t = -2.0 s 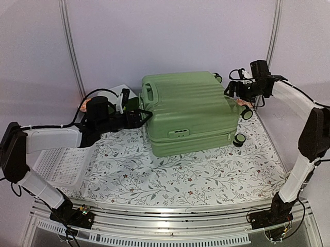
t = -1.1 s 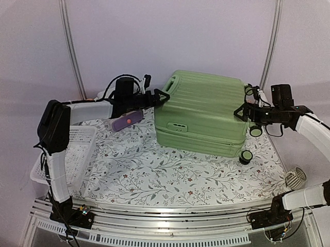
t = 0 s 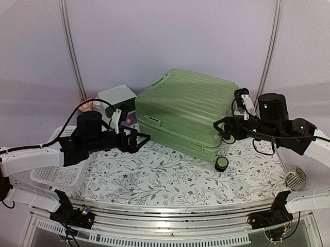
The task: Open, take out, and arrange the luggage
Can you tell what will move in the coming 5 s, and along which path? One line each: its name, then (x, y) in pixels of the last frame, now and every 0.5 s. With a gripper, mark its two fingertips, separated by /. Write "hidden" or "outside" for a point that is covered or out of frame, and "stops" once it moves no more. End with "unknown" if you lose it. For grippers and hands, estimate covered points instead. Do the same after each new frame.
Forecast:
robot's left gripper: (138, 132)/(150, 138) (147, 140)/(161, 147) (150, 127)/(164, 129) (148, 122)/(160, 122) (164, 132)/(175, 140) (182, 151)/(187, 155) (192, 152)/(197, 157) (198, 152)/(199, 154) (200, 154)/(200, 154) (213, 155)/(213, 155) (216, 161)/(222, 171)
robot's right gripper: (214, 125)/(232, 122) (223, 151)/(237, 148) (221, 156)/(235, 155) (210, 145)/(226, 143) (202, 150)/(216, 145) (213, 142)/(229, 137) (216, 137)/(234, 131) (221, 134)/(238, 128) (215, 137)/(228, 131) (213, 143)/(222, 139) (215, 138)/(229, 132)

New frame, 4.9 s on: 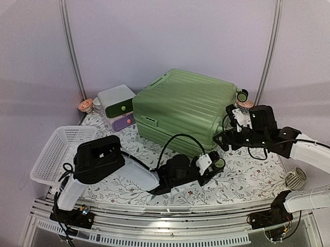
robot's left gripper: (216, 160)/(221, 168) (205, 152)/(212, 162) (191, 140)/(199, 148) (185, 143)/(193, 150) (180, 142)/(188, 149) (180, 142)/(188, 148) stops
robot's right gripper: (213, 139)/(227, 133) (220, 152)/(233, 147) (218, 162)/(228, 157) (213, 159)/(221, 154) (211, 160)/(218, 156) (212, 161)/(219, 158) (210, 159)/(215, 155) (206, 159)/(209, 156) (210, 157)/(210, 157) (221, 148)/(221, 148) (225, 136)/(225, 136)

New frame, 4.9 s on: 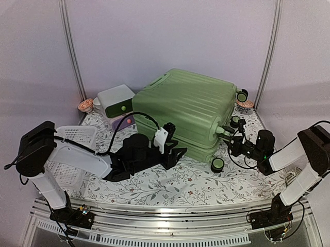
robot's left gripper: (177, 142)/(186, 149) (177, 143)/(185, 150) (174, 144)/(183, 151) (165, 135)/(180, 145) (152, 125)/(167, 130) (141, 131)/(155, 133) (134, 125)/(149, 127) (135, 123)/(149, 125) (139, 125)/(153, 127) (139, 122)/(149, 120) (147, 112)/(157, 109)
robot's right gripper: (225, 138)/(225, 138) (229, 125)/(229, 125) (235, 112)/(242, 113) (232, 112)/(245, 113) (216, 113)/(227, 108) (217, 133)/(228, 129) (206, 154)/(215, 146) (201, 158)/(209, 146) (236, 102)/(249, 104) (237, 92)/(250, 96) (238, 99)/(252, 99)

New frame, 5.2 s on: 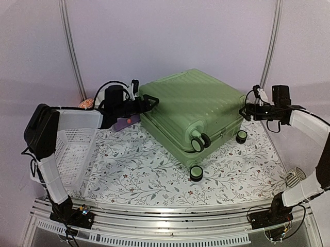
robot's left gripper: (149, 104)/(158, 101) (144, 103)/(154, 100) (139, 110)/(147, 108) (135, 113)/(144, 114) (144, 126)/(153, 129) (157, 144)/(170, 150) (163, 151)/(180, 154) (164, 150)/(182, 151) (165, 149)/(182, 151) (164, 148)/(180, 149) (163, 147)/(176, 148)
robot's right gripper: (239, 112)/(252, 111) (233, 122)/(246, 119) (223, 140)/(235, 136) (185, 157)/(197, 148) (164, 172)/(176, 156) (197, 162)/(211, 149) (212, 150)/(229, 146) (210, 154)/(226, 149) (216, 151)/(227, 147) (215, 148)/(222, 145) (211, 146)/(216, 144)

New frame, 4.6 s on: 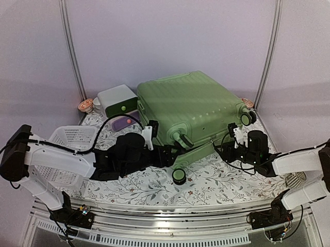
robot's left gripper: (164, 148)/(180, 149) (164, 147)/(177, 148) (165, 146)/(177, 147) (165, 146)/(177, 147) (163, 147)/(176, 148) (157, 142)/(172, 144) (140, 128)/(155, 127) (145, 128)/(158, 127) (152, 121)/(164, 119) (150, 106)/(161, 103) (146, 109)/(158, 109)
robot's right gripper: (215, 148)/(222, 145) (211, 146)/(215, 145) (213, 145)/(213, 144) (233, 137)/(234, 137) (233, 132)/(243, 133) (232, 118)/(246, 117) (236, 99)/(252, 102) (233, 97)/(246, 102) (233, 104)/(244, 107) (229, 121)/(243, 123) (226, 125)/(242, 126)

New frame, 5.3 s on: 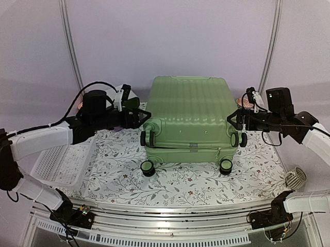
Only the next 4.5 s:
green hard-shell suitcase: (191, 121) (191, 121) (188, 121) (185, 120) (181, 120) stops
robot's left gripper: (139, 114)/(151, 115) (142, 131)/(154, 138) (144, 151)/(159, 158) (139, 144)/(155, 151) (159, 152)/(172, 162) (175, 152)/(185, 162) (182, 155)/(189, 162) (197, 158)/(202, 165) (198, 159)/(203, 165) (200, 158)/(203, 161)
robot's right gripper: (227, 119)/(243, 120) (232, 117)/(249, 119) (223, 133)/(239, 135) (207, 147)/(220, 143) (213, 132)/(227, 128) (212, 133)/(226, 129) (213, 136)/(226, 132) (216, 135)/(230, 130) (220, 132)/(235, 128) (218, 134)/(233, 130)

